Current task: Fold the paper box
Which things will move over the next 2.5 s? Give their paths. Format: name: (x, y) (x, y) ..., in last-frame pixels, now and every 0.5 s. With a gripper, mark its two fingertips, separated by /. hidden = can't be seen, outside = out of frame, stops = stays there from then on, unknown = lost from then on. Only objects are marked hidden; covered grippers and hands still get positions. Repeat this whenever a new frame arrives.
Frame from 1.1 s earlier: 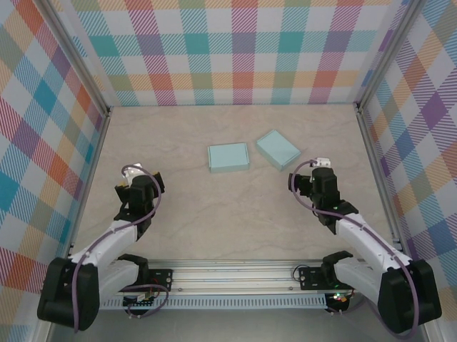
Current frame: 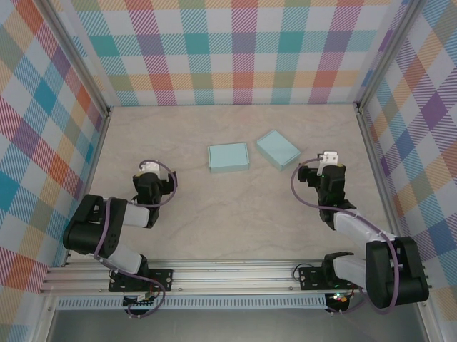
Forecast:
robot's right gripper: (306, 163)/(332, 164) (305, 165)/(330, 165) (299, 169)/(323, 168) (300, 163)/(323, 162) stops

